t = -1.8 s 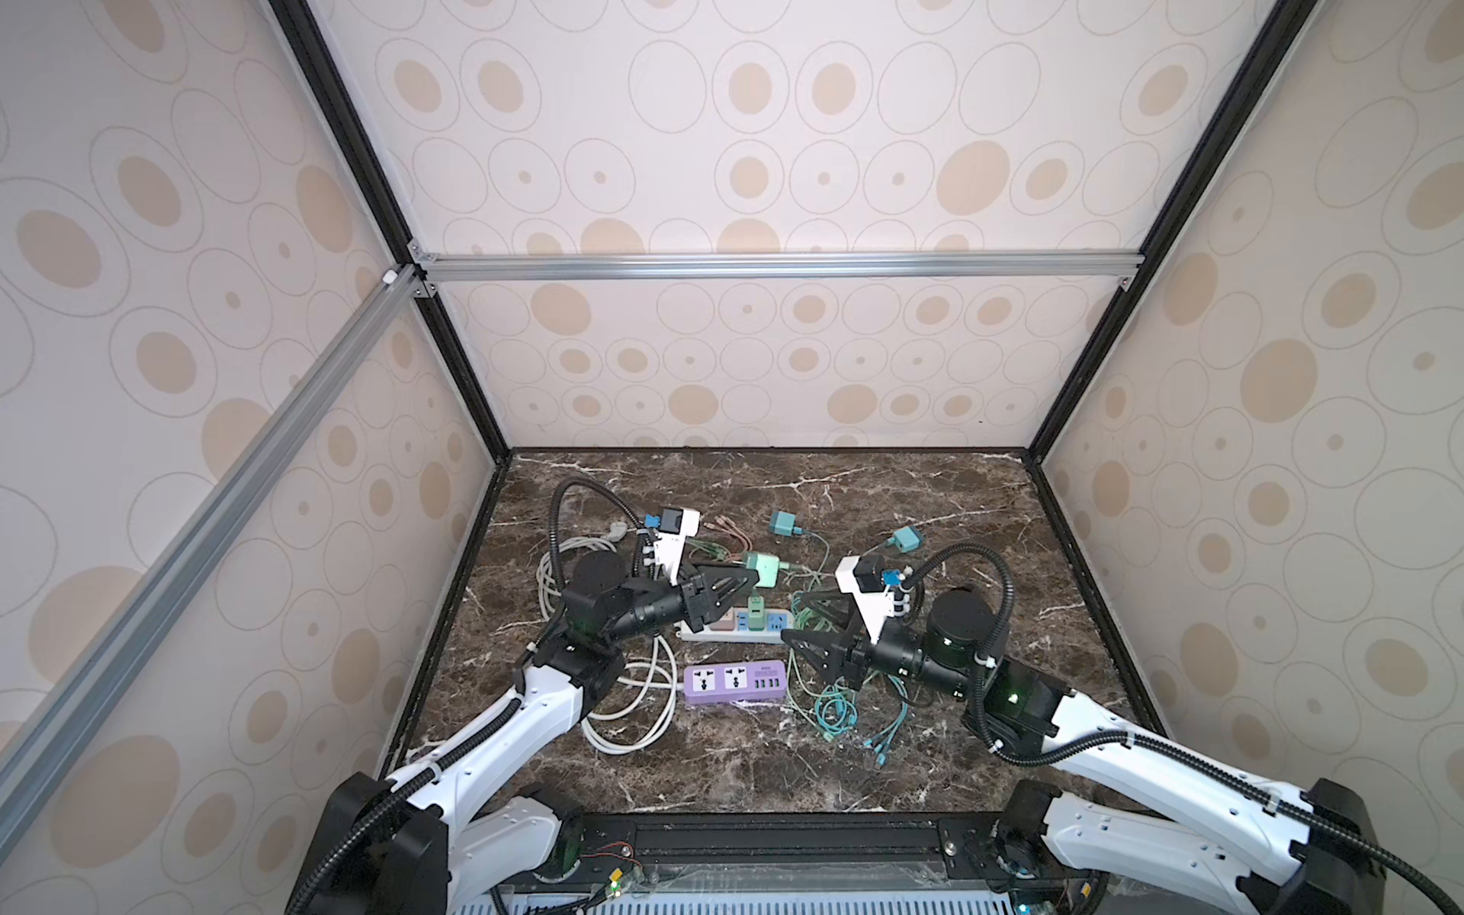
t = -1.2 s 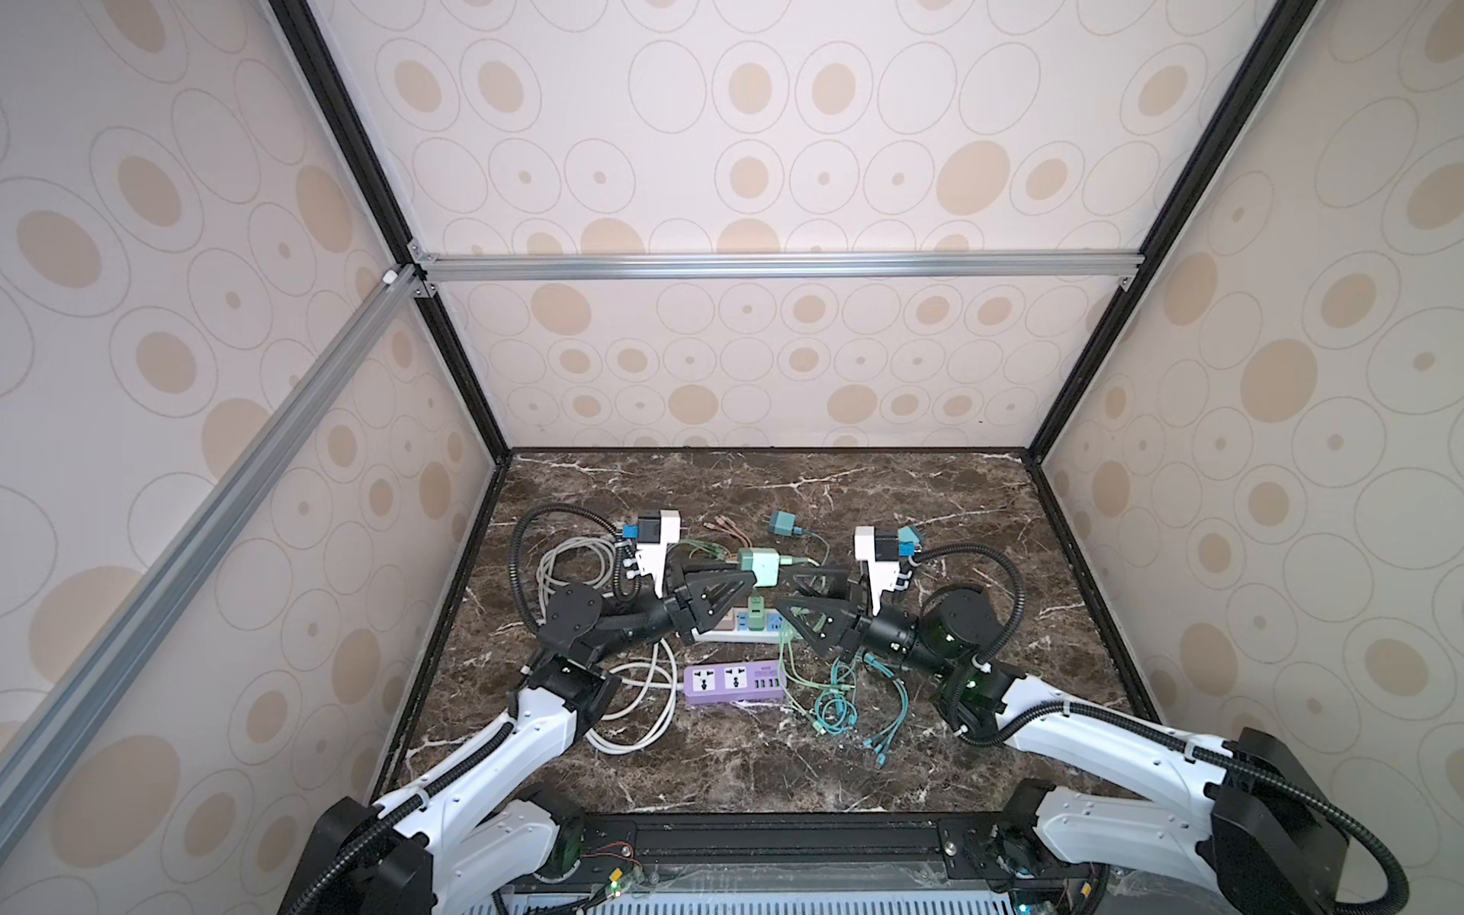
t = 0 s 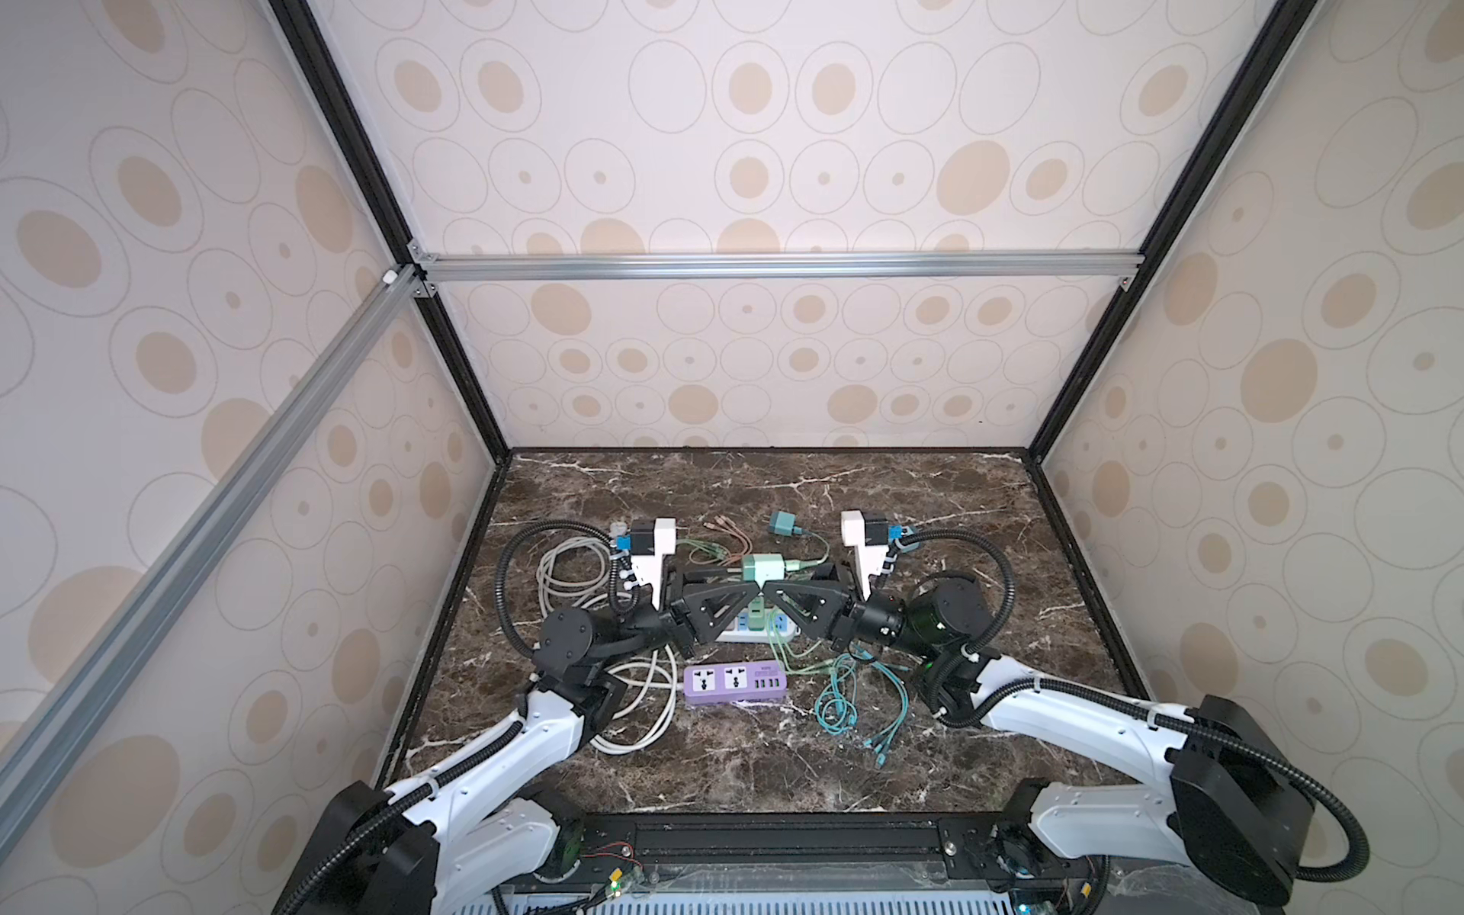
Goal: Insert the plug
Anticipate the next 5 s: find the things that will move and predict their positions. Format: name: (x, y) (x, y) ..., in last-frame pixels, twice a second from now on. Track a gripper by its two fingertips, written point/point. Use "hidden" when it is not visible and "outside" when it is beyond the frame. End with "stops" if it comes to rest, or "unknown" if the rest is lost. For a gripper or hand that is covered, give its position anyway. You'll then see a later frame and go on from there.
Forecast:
light green charger plug: (764, 570) (764, 570) (769, 522) (774, 474) (736, 480) (767, 560) (791, 580) (787, 596) (779, 600) stops
robot's left gripper: (756, 575)/(757, 586) (757, 576)/(758, 588) (750, 575)/(759, 601) (710, 588)/(737, 603) (683, 594)/(715, 604) (684, 602)/(717, 609) (667, 616)/(699, 615) (654, 629)/(680, 622) (661, 630)/(682, 623) (676, 628)/(692, 623) (681, 631)/(693, 627)
robot's right gripper: (773, 596)/(772, 579) (776, 595)/(775, 582) (781, 580)/(784, 568) (796, 488)/(802, 482) (722, 469)/(728, 466) (765, 561)/(772, 559) (796, 580)/(802, 573) (788, 602)/(790, 590) (781, 604)/(781, 592) stops

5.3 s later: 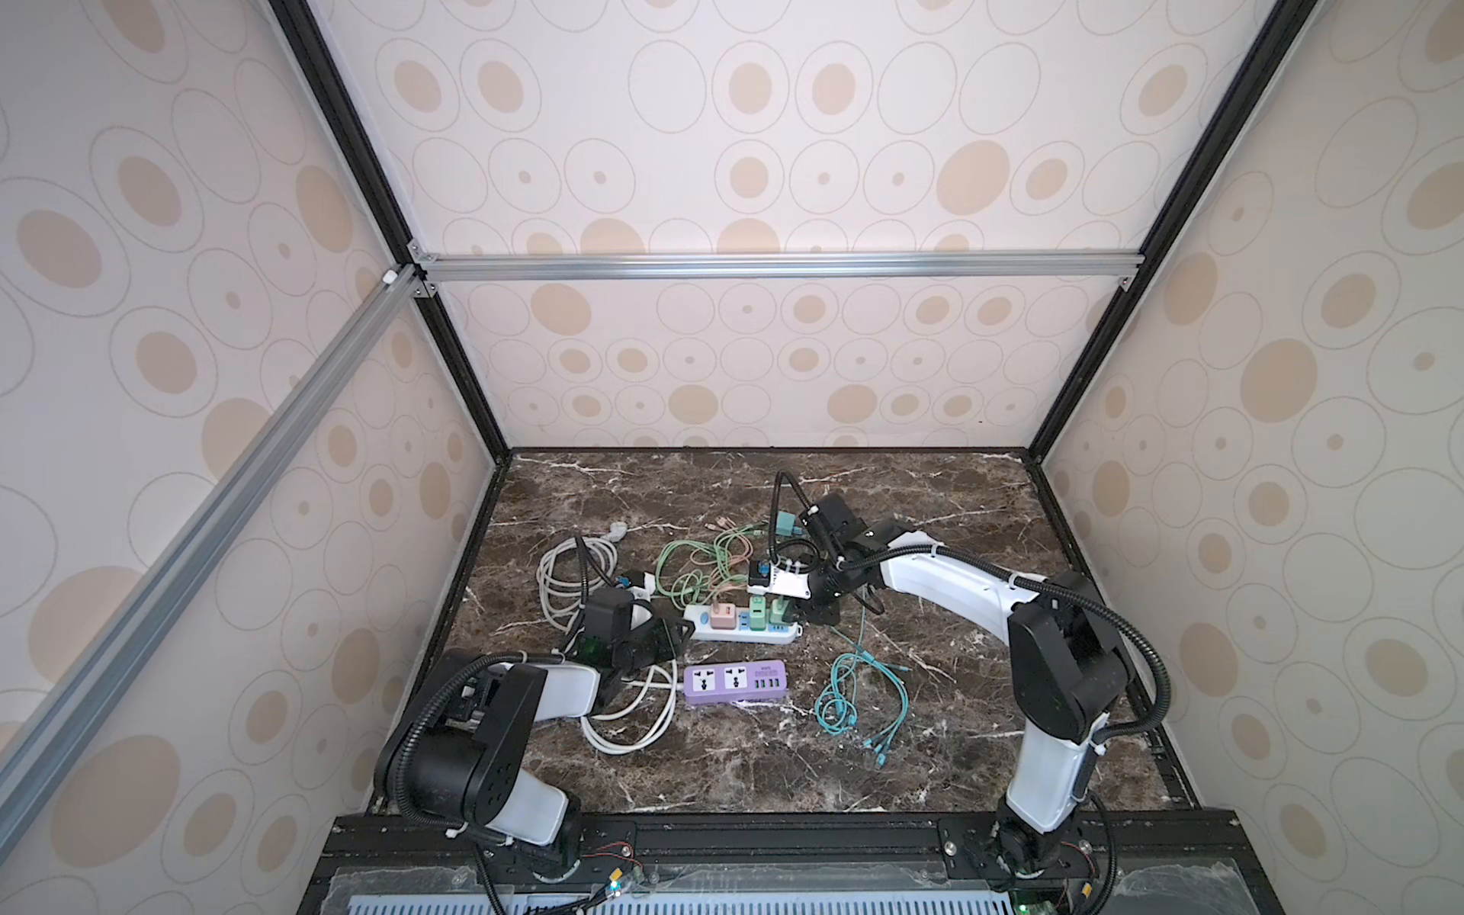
robot's left gripper: (684, 630)/(695, 627) (683, 630)/(695, 627) (683, 630)/(695, 627) (683, 630)/(694, 626) (684, 628)/(694, 625) (683, 627)/(694, 624) (675, 615)/(690, 611) (636, 609)/(668, 603) (624, 603)/(662, 597) stops
robot's right gripper: (783, 615)/(783, 602) (781, 619)/(781, 605) (781, 621)/(781, 607) (781, 621)/(781, 607) (781, 620)/(781, 607) (781, 620)/(781, 607) (786, 621)/(788, 603) (796, 630)/(803, 597) (807, 631)/(824, 604) (838, 578)/(866, 560) (878, 544)/(911, 538)

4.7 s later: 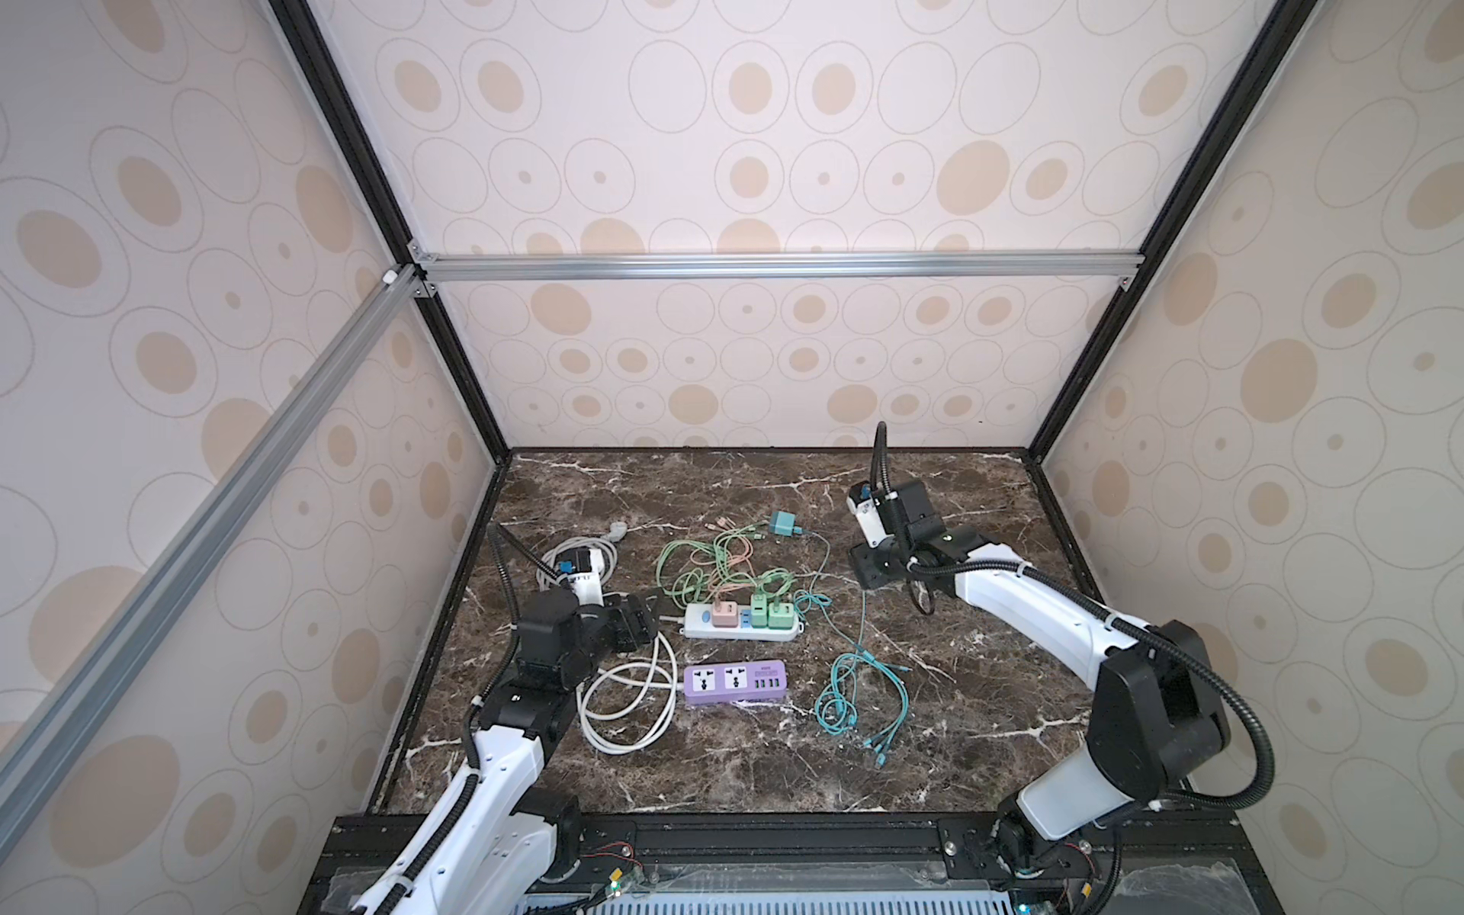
teal charger plug: hidden (904, 540) (904, 540) (904, 540) (904, 540) hidden hidden hidden hidden hidden (766, 597)
robot's left gripper: (621, 597)/(661, 592) (621, 598)/(662, 594) (622, 596)/(663, 593) (622, 594)/(663, 592) (623, 593)/(663, 592) (623, 593)/(663, 592) (624, 594)/(664, 592) (637, 593)/(673, 592) (649, 590)/(681, 588) (678, 590)/(702, 597) (725, 612)/(742, 627)
robot's right gripper: (852, 559)/(883, 545) (893, 537)/(926, 538) (889, 530)/(919, 538) (886, 530)/(914, 543) (889, 527)/(916, 541) (894, 529)/(914, 539) (901, 532)/(920, 537) (893, 472)/(915, 468) (877, 430)/(899, 417) (819, 536)/(832, 514) (779, 600)/(786, 574)

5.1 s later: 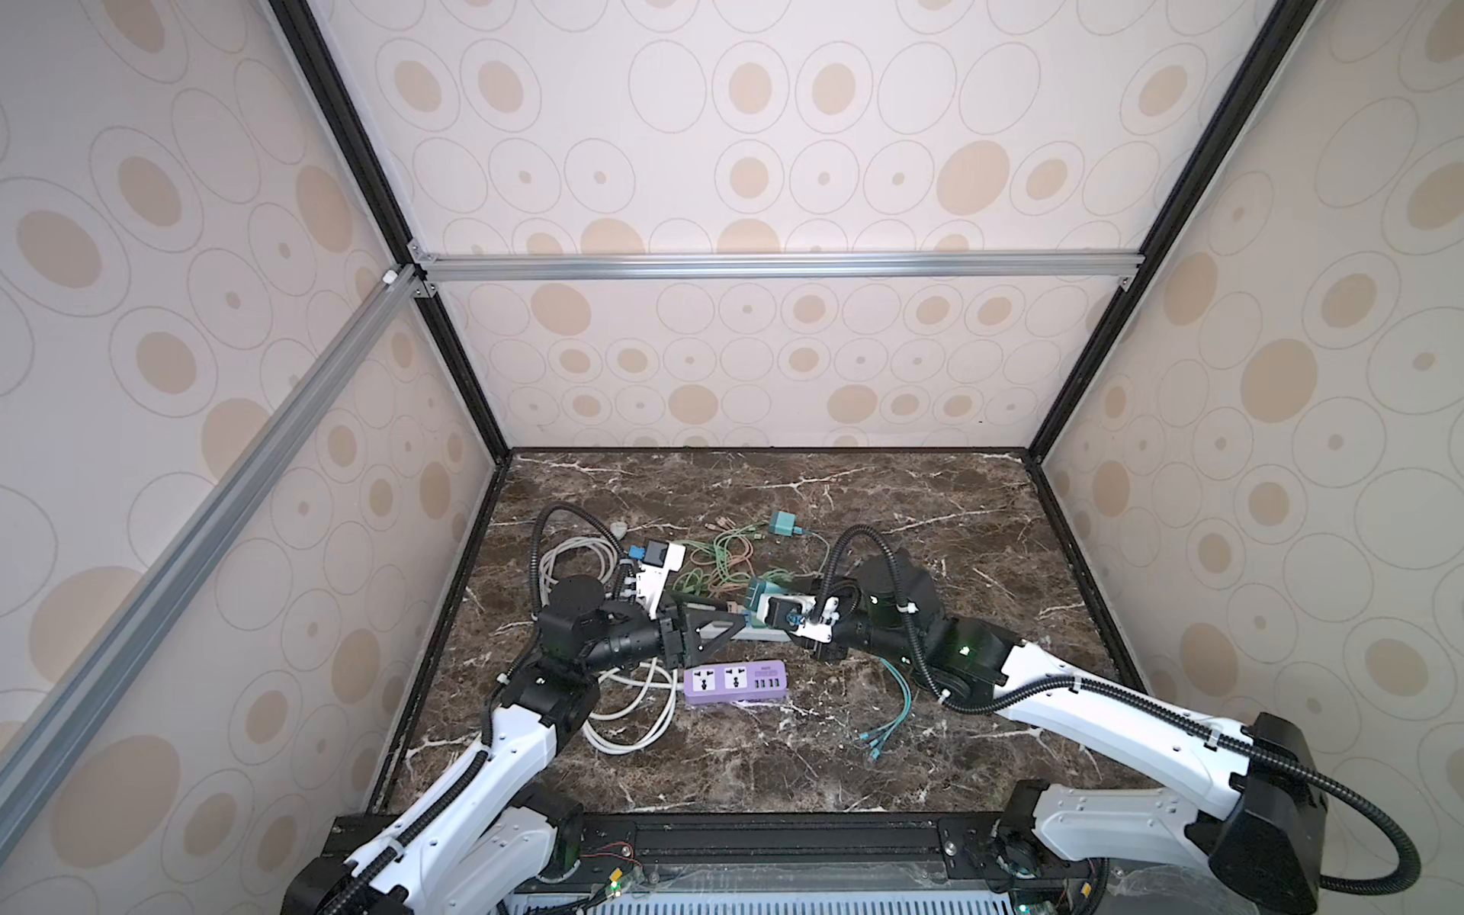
teal charger plug: (766, 597) (757, 615) (757, 614) (755, 608) (750, 593) (743, 582) (738, 584) (737, 585) (739, 584) (747, 584) (775, 586)
robot's left gripper: (728, 608)/(744, 623) (738, 611)/(750, 621) (745, 611)/(752, 617) (744, 607)/(751, 612) (740, 584)/(746, 591) (729, 577)/(735, 586) (727, 578)/(731, 588) (727, 583)/(730, 593) (724, 580)/(728, 592) (701, 578)/(722, 598) (671, 608)/(701, 612)
robot's right gripper: (773, 612)/(779, 585) (764, 635)/(768, 608) (759, 631)/(763, 604) (762, 628)/(770, 592) (771, 644)/(788, 609) (756, 629)/(763, 599) (751, 614)/(754, 590) (748, 600)/(747, 585) (745, 595)/(745, 585) (757, 575)/(762, 564) (776, 586)/(784, 572)

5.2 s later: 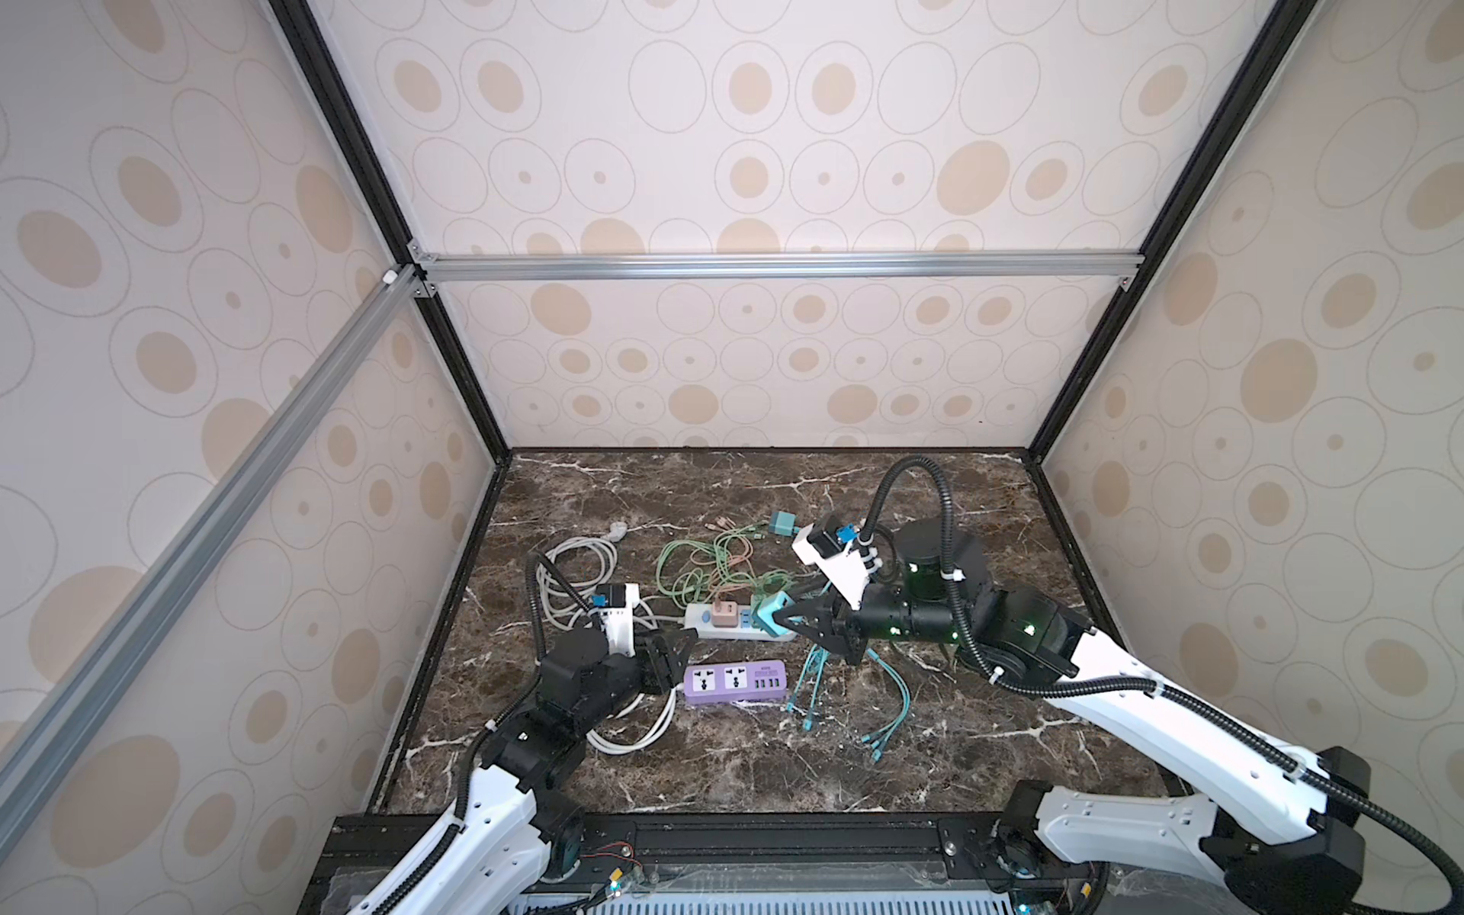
teal charger plug: (775, 615) (771, 675) (752, 688) (728, 685) (714, 673) (706, 668) stops
robot's left gripper: (664, 632)/(695, 632) (656, 654)/(685, 651) (667, 663)/(690, 661) (680, 676)/(697, 674) (679, 680)/(691, 679) stops
robot's right gripper: (775, 616)/(782, 602) (767, 677)/(773, 662) (748, 689)/(754, 676) (729, 685)/(735, 672) (707, 673)/(711, 659) (703, 671)/(707, 657) stops

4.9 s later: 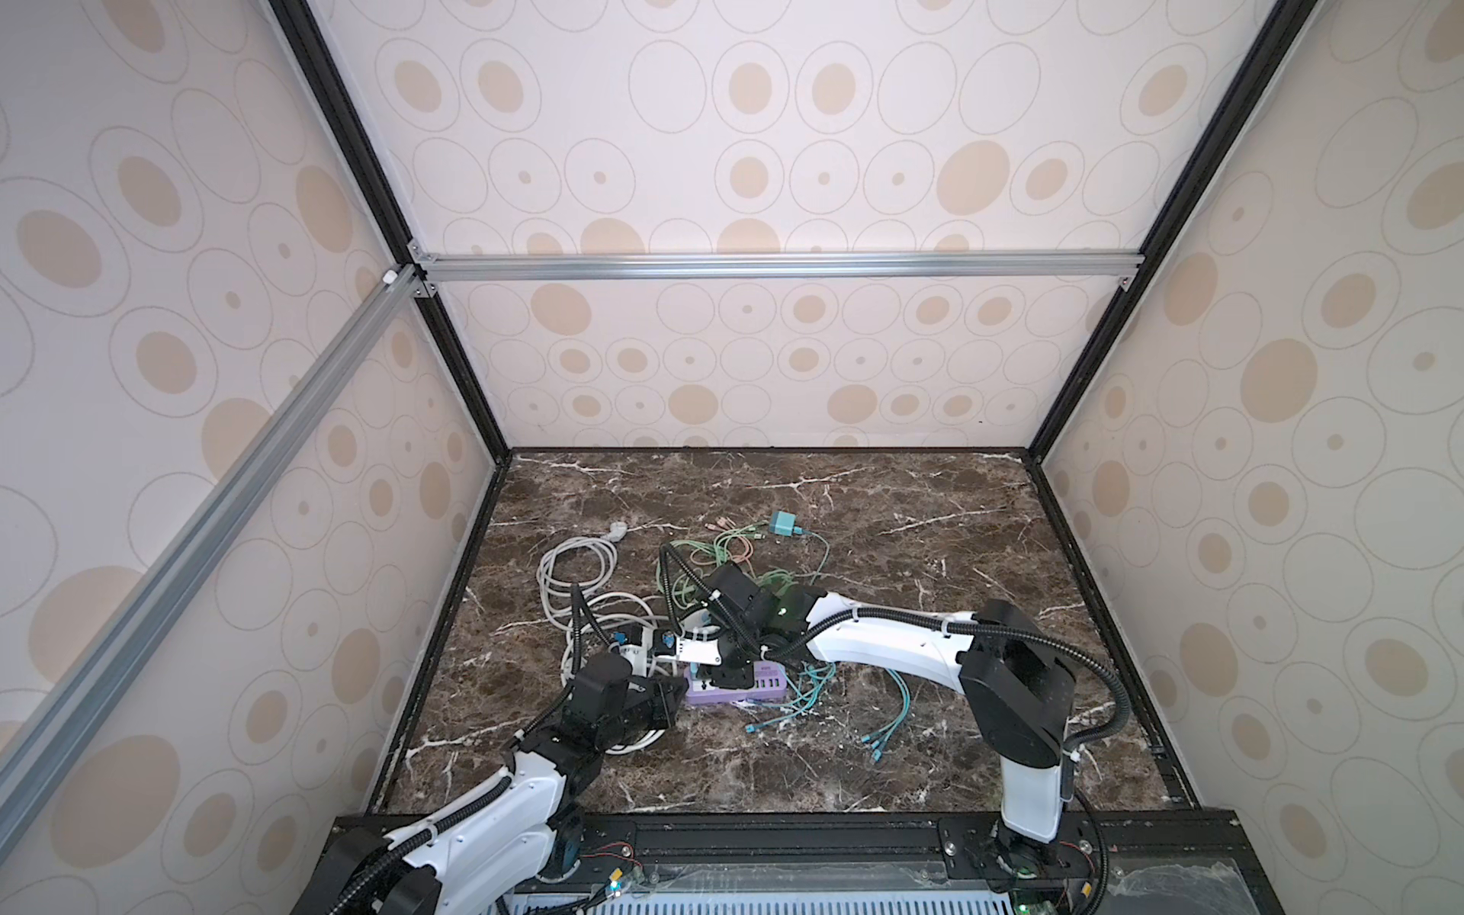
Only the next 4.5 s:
robot's left gripper: (682, 685)/(688, 684) (682, 682)/(687, 682) (679, 684)/(684, 684) (677, 684)/(683, 684) (678, 682)/(683, 682) (679, 678)/(684, 678) (679, 668)/(684, 668) (669, 662)/(677, 662) (654, 654)/(677, 652) (651, 650)/(682, 648)
robot's right gripper: (696, 672)/(696, 657) (696, 672)/(696, 657) (695, 672)/(695, 657) (696, 674)/(697, 653) (704, 691)/(713, 654) (707, 711)/(716, 672) (715, 751)/(716, 715) (745, 688)/(747, 655) (816, 555)/(841, 538) (810, 538)/(833, 515)

